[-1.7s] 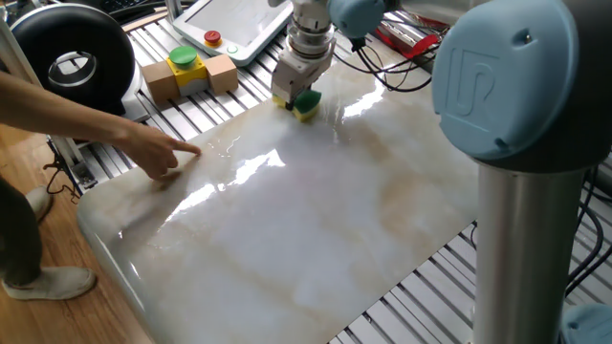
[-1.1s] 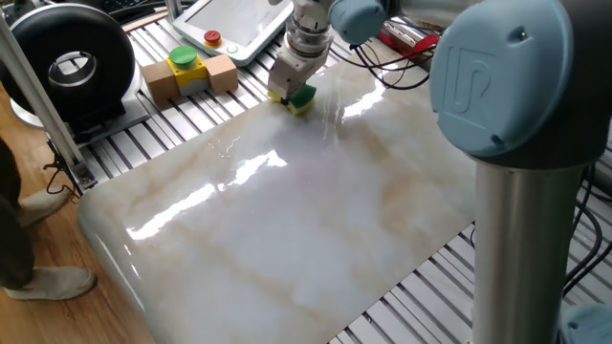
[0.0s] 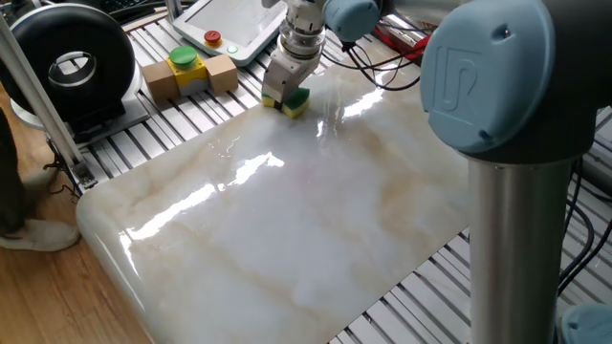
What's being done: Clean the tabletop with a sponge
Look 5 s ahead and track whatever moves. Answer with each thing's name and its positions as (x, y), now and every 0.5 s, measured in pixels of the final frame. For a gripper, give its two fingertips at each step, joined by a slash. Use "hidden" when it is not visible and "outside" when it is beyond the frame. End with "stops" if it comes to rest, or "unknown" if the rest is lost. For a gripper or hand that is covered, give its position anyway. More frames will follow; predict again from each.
yellow and green sponge: (286, 99) (283, 101) (279, 102) (283, 101) (284, 101) (283, 102) (281, 104) (278, 106) (277, 107) stops
gripper: (283, 100)/(285, 98) (278, 102)/(280, 100) (277, 102)/(279, 101) (283, 100)/(285, 98) (282, 102)/(284, 100) (281, 103)/(283, 101) (279, 104)/(281, 103) (276, 107)/(278, 105) (274, 109)/(276, 107) stops

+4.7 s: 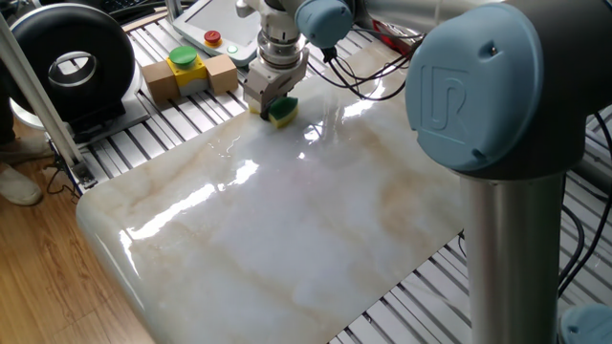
yellow and green sponge: (274, 109) (273, 111) (271, 112) (270, 113) (270, 115) (269, 116) (269, 118) (269, 121) (267, 123) (265, 126) (263, 129)
gripper: (271, 110)/(273, 108) (270, 111)/(272, 110) (269, 113)/(271, 111) (267, 115)/(269, 113) (265, 117)/(267, 116) (264, 120)/(266, 118) (263, 124)/(265, 123) (261, 126)/(264, 125) (259, 129)/(261, 128) (256, 132)/(259, 130) (254, 136)/(256, 134)

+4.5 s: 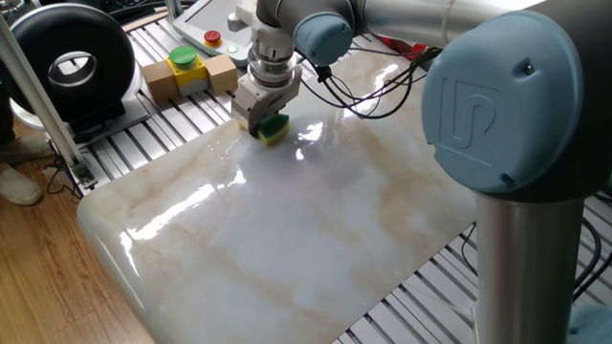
gripper: (256, 131)/(259, 130) (254, 135)/(256, 134) (255, 136)/(257, 135) (260, 132)/(263, 131) (270, 124)/(272, 122) (271, 122)/(273, 120) (273, 125)/(275, 123) (272, 125)/(274, 123) (264, 123)/(266, 121) (262, 122)/(264, 120) (256, 122)/(258, 120)

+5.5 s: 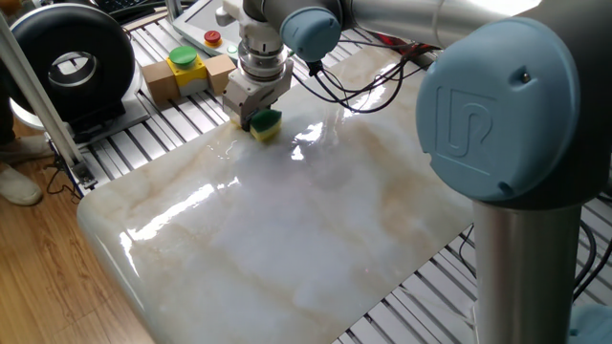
yellow and green sponge: (257, 122) (258, 121) (255, 121) (252, 123) (250, 124) (248, 125) (246, 127) (242, 129) (241, 130) (238, 131) (235, 133)
gripper: (255, 122)/(257, 120) (257, 120)/(259, 118) (254, 122)/(256, 120) (250, 123)/(252, 121) (248, 125)/(250, 123) (246, 125)/(249, 124) (242, 128)/(245, 126) (240, 130)/(243, 128) (238, 131)/(240, 129) (235, 133)/(237, 131) (231, 136)/(234, 134)

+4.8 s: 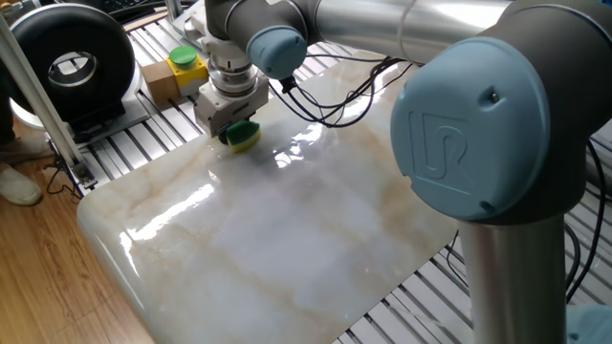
yellow and green sponge: (236, 132) (233, 135) (230, 137) (225, 141) (221, 145) (216, 149) (211, 154) (207, 158) stops
gripper: (234, 133)/(236, 132) (230, 137)/(233, 135) (227, 137)/(230, 136) (221, 143)/(224, 141) (219, 145)/(222, 144) (214, 150)/(217, 148) (210, 154)/(213, 153) (205, 158)/(208, 157) (199, 166)/(202, 164) (196, 175)/(200, 173) (197, 173)/(200, 172)

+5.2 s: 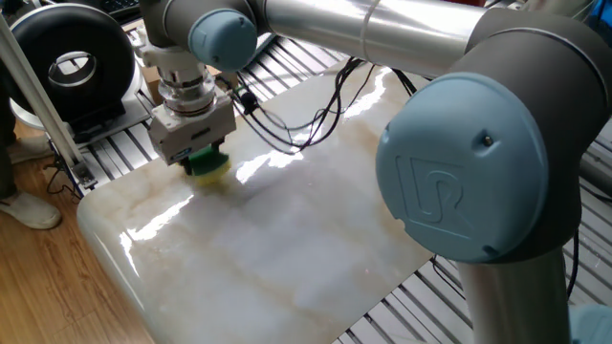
yellow and green sponge: (204, 161) (209, 140) (211, 139) (210, 142) (210, 143) (210, 141) (211, 140) (212, 138) (214, 136) (219, 127) (228, 114)
gripper: (204, 166)/(207, 164) (207, 143)/(209, 141) (210, 139)/(212, 137) (208, 145)/(210, 142) (208, 146)/(210, 144) (206, 143)/(207, 141) (206, 147)/(208, 144) (211, 138)/(212, 135) (212, 138)/(213, 136) (216, 132)/(217, 130) (226, 115)/(228, 112)

